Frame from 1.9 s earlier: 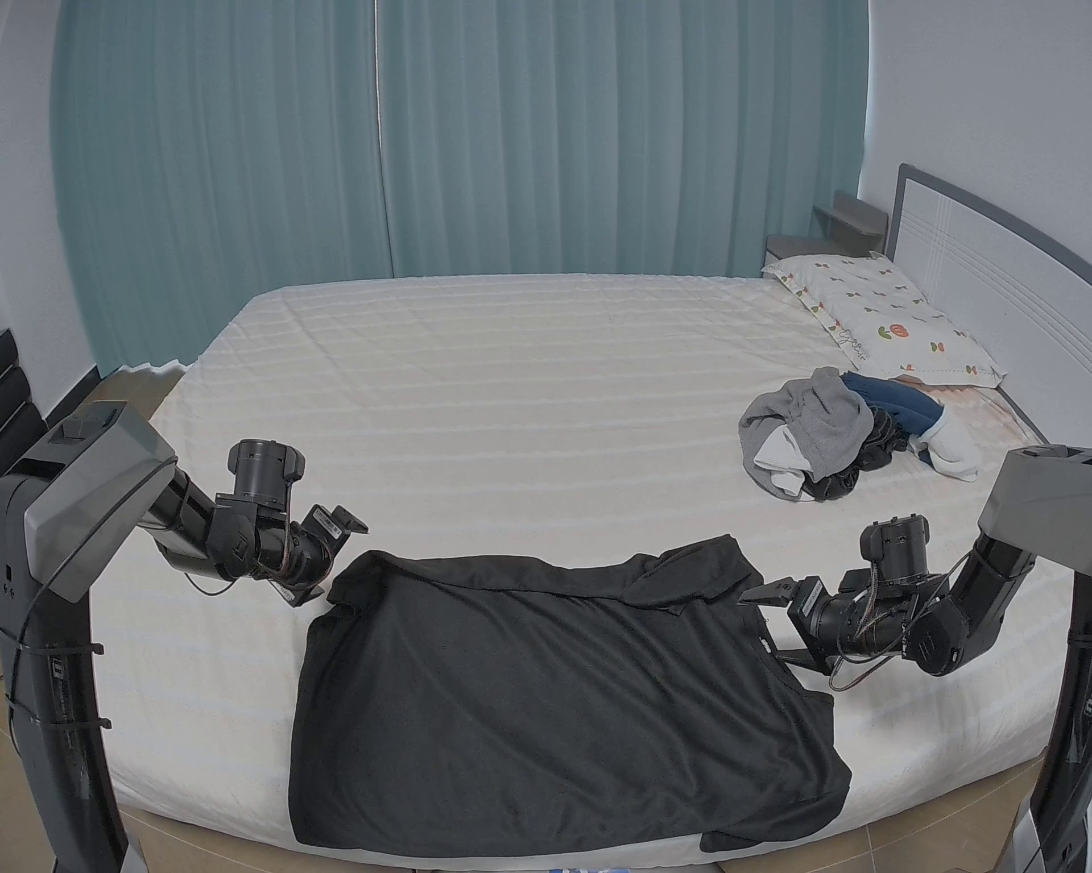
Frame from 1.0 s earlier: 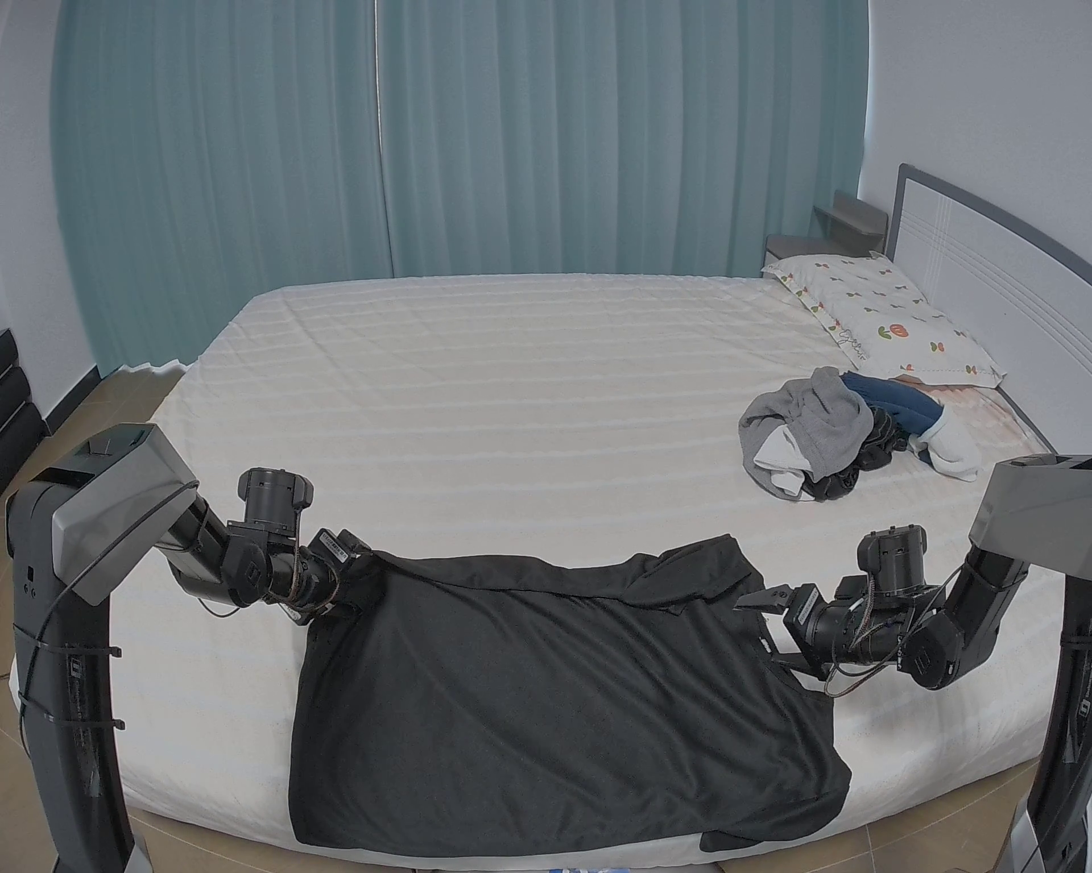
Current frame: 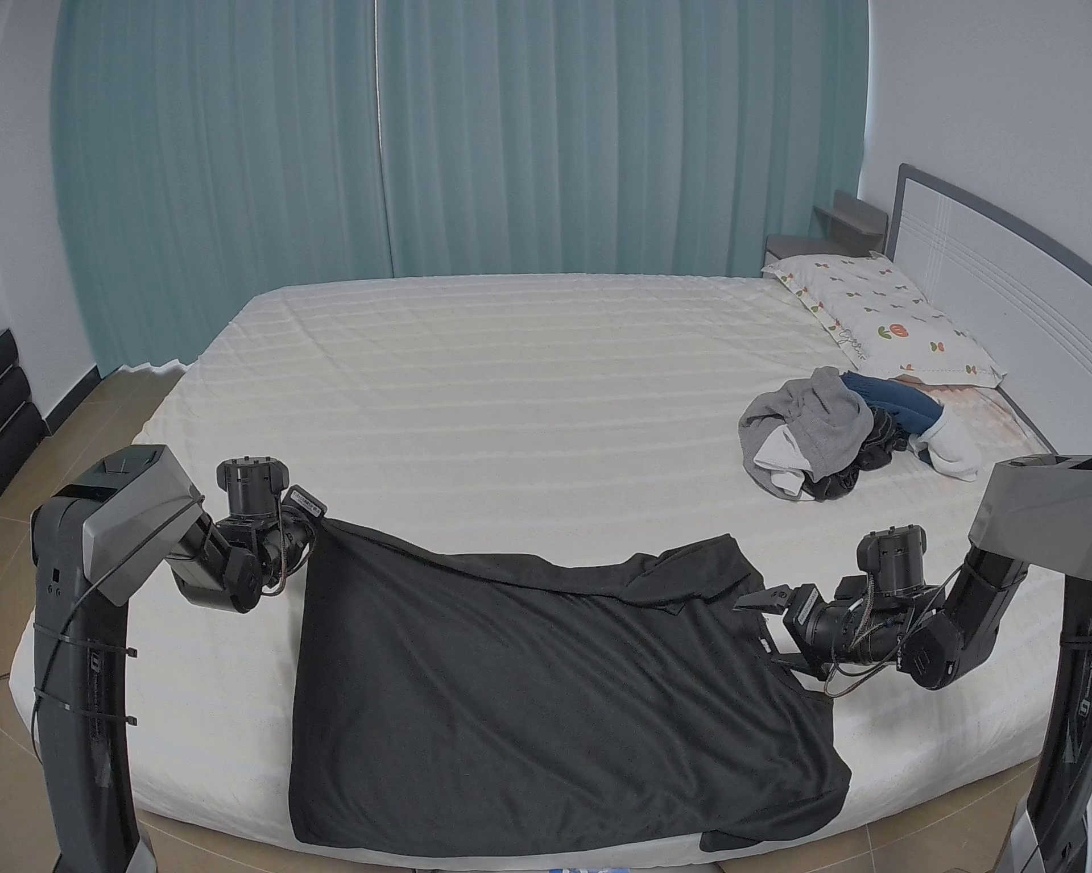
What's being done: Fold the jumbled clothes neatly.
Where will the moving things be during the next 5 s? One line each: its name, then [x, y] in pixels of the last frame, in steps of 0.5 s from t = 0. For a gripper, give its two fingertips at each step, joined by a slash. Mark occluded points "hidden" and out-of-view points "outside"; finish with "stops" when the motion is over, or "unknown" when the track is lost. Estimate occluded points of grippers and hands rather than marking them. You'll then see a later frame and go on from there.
black T-shirt: [555, 697] [555, 697] [555, 697] [555, 697] [556, 694] [558, 690] [559, 686] [560, 685] [561, 684] [566, 679] [568, 678]
robot's left gripper: [311, 517]/[313, 514] [308, 515]/[310, 512] [294, 537]/[316, 477] [299, 552]/[318, 489] stops
robot's right gripper: [740, 597]/[775, 649] [740, 597]/[775, 649] [739, 566]/[774, 621] [693, 539]/[738, 591] [697, 537]/[701, 541] [689, 453]/[691, 456] [671, 447]/[713, 491] [701, 472]/[747, 509] [704, 500]/[721, 511] [727, 478]/[730, 480] [733, 468]/[744, 476]

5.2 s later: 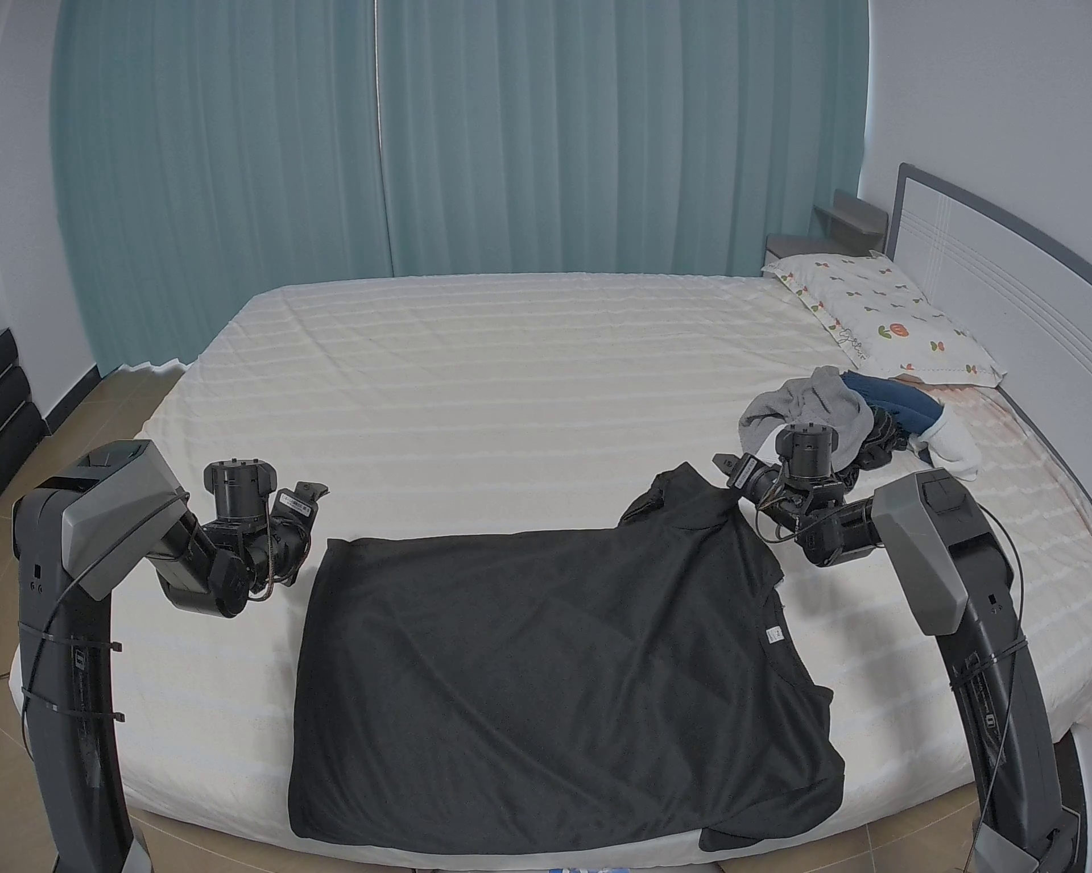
robot's right gripper: [725, 452]/[766, 481] [742, 520]/[787, 553] [764, 541]/[781, 554] [777, 525]/[779, 527] [766, 511]/[807, 545] [770, 592]/[811, 628] [774, 614]/[790, 628] [804, 635]/[806, 637] [824, 624]/[826, 626] [832, 615]/[834, 617] [834, 616]/[838, 619]

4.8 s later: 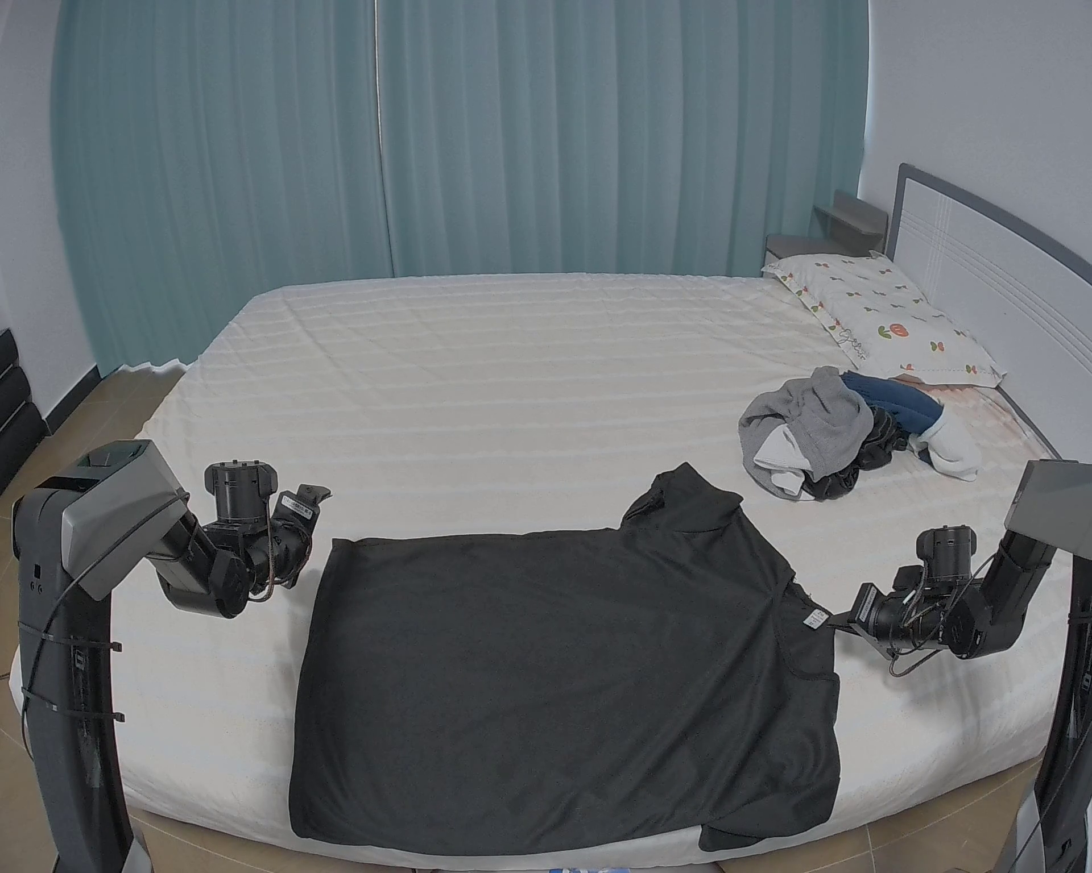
black T-shirt: [577, 679] [577, 679] [577, 679] [578, 639] [577, 619] stops
robot's left gripper: [305, 555]/[326, 493] [304, 557]/[326, 494] [310, 568]/[334, 502] [317, 642]/[347, 575] [322, 643]/[353, 577] [322, 644]/[353, 578] [313, 681]/[362, 632] [316, 720]/[376, 684] [315, 720]/[375, 685] [316, 722]/[378, 689] [344, 708]/[353, 703]
robot's right gripper: [836, 614]/[838, 616] [815, 593]/[852, 627] [816, 594]/[855, 635] [809, 670]/[853, 698] [795, 687]/[825, 701] [834, 719]/[837, 720] [842, 722]/[845, 722] [814, 714]/[861, 725] [794, 663]/[836, 684] [808, 664]/[810, 666] [809, 657]/[811, 659]

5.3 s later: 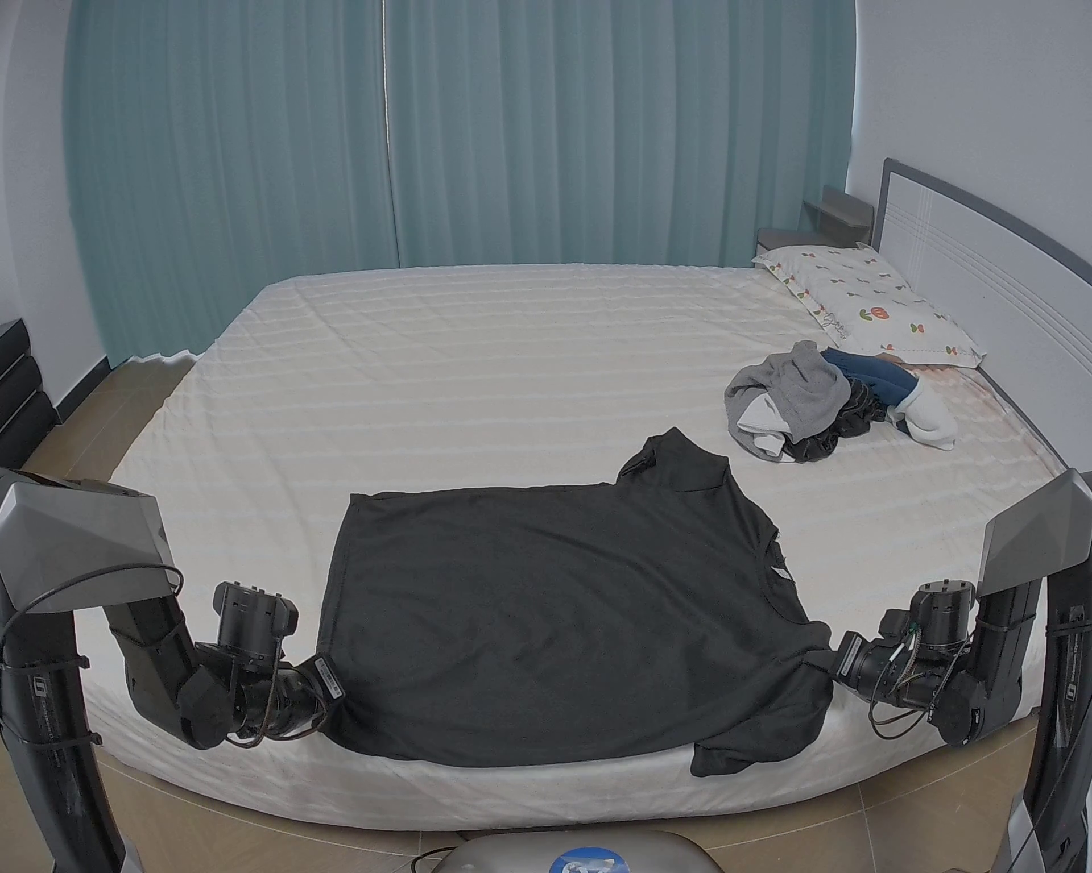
black T-shirt: [584, 616] [585, 600] [586, 584] [588, 578] [589, 579] [590, 580] [590, 594] [590, 608] [591, 619] stops
robot's left gripper: [335, 693]/[339, 691] [310, 624]/[313, 621] [313, 596]/[314, 592] [315, 607]/[317, 603] [315, 608]/[317, 605] [315, 608]/[317, 605] [304, 651]/[307, 648] [297, 695]/[301, 693] [295, 729]/[299, 728] [295, 745]/[309, 742] [266, 731]/[332, 706]
robot's right gripper: [809, 650]/[811, 651] [803, 620]/[806, 622] [798, 594]/[803, 598] [790, 591]/[820, 631] [772, 663]/[811, 686] [774, 686]/[785, 692] [809, 725]/[812, 725] [814, 749]/[817, 750] [819, 766]/[821, 766] [815, 778]/[835, 774] [804, 715]/[854, 721]

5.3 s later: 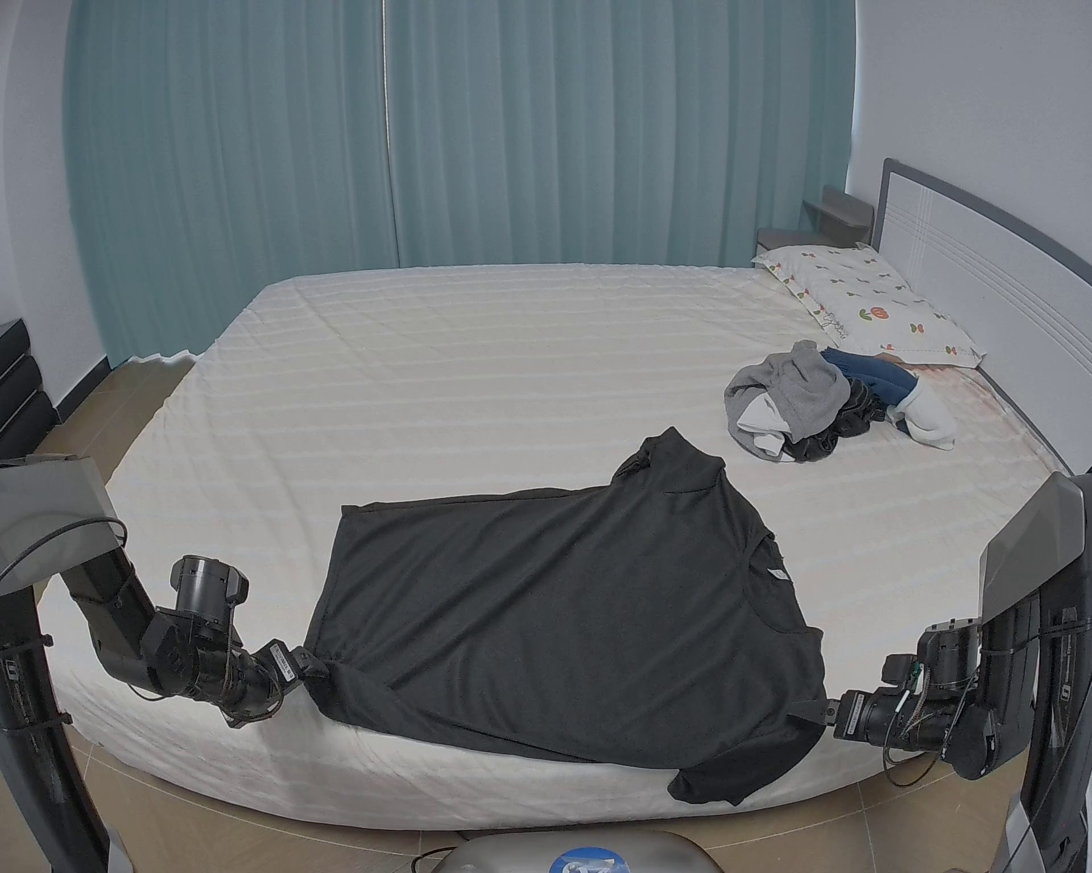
black T-shirt: [594, 622] [588, 625] [585, 626] [585, 626] [585, 626] [585, 626] [581, 628] [579, 629] [579, 644] [580, 662] [586, 675]
robot's left gripper: [271, 711]/[326, 671] [250, 747]/[315, 724] [232, 749]/[300, 733] [262, 728]/[318, 694] [323, 676]/[367, 614] [326, 701]/[387, 661] [296, 739]/[364, 718] [291, 698]/[349, 660] [290, 661]/[336, 607] stops
robot's right gripper: [794, 702]/[839, 711] [820, 719]/[823, 720] [821, 722]/[826, 723] [814, 676]/[854, 698] [825, 628]/[856, 665] [815, 634]/[843, 673] [814, 639]/[842, 678] [814, 639]/[842, 678] [820, 616]/[842, 664] stops

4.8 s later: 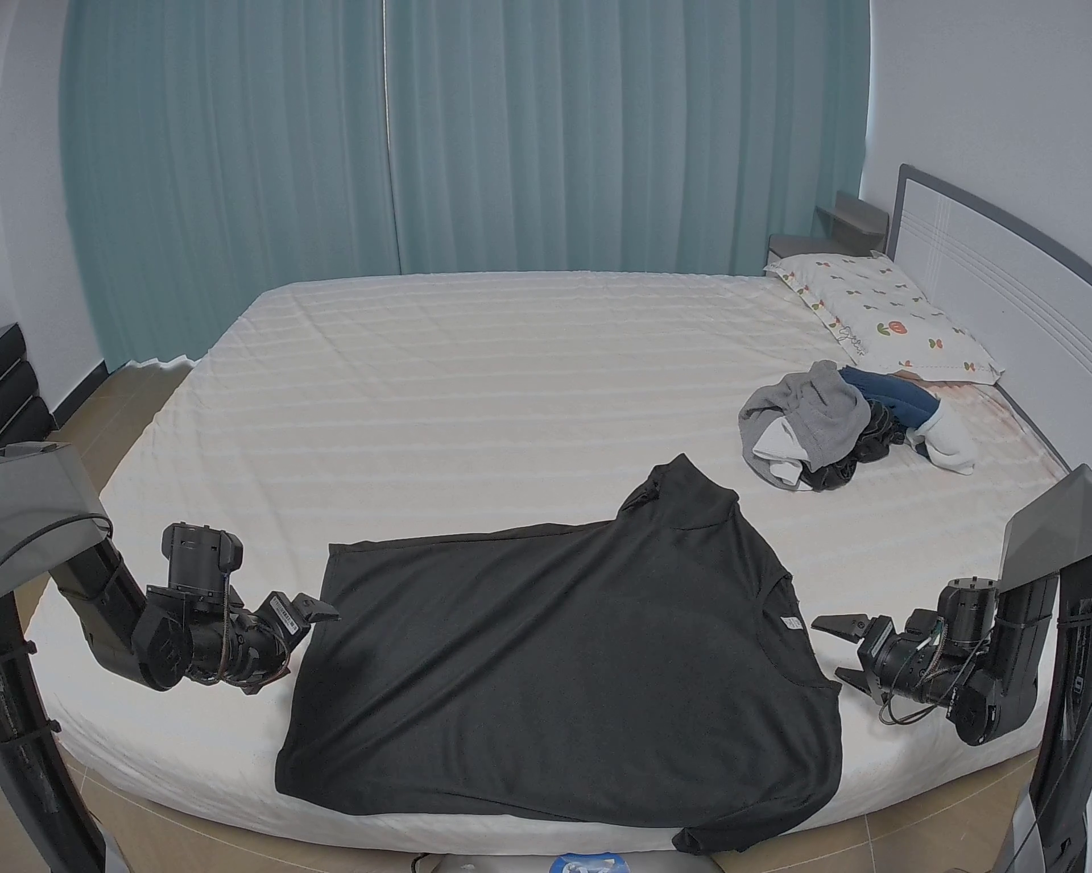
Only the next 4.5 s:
robot's left gripper: [290, 667]/[337, 614] [295, 645]/[337, 586] [312, 564]/[352, 506] [339, 553]/[378, 502] [343, 569]/[386, 523] [356, 545]/[358, 543] [347, 531]/[350, 528] [337, 527]/[339, 524] [319, 547]/[351, 503] [310, 550]/[345, 493]

